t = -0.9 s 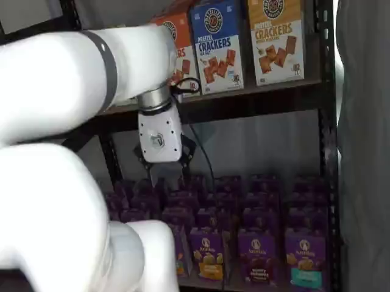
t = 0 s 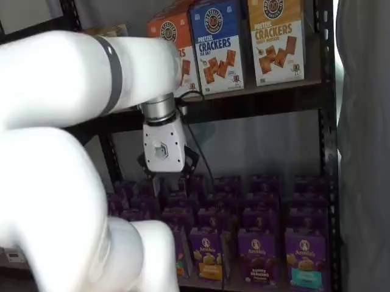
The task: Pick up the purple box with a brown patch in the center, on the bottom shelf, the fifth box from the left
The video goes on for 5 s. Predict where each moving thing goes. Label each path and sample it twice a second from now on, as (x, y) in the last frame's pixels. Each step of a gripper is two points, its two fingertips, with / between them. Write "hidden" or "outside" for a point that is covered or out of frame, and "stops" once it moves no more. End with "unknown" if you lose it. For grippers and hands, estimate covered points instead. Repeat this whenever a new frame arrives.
gripper: (159, 191)/(188, 191) (164, 205)/(193, 205) (171, 217)/(199, 217) (178, 227)/(205, 227) (187, 235)/(213, 235) (195, 240)/(220, 240) (204, 243)/(230, 244) (212, 247)/(237, 247) (215, 245)/(239, 246) (220, 244)/(243, 244) (228, 240)/(252, 240)

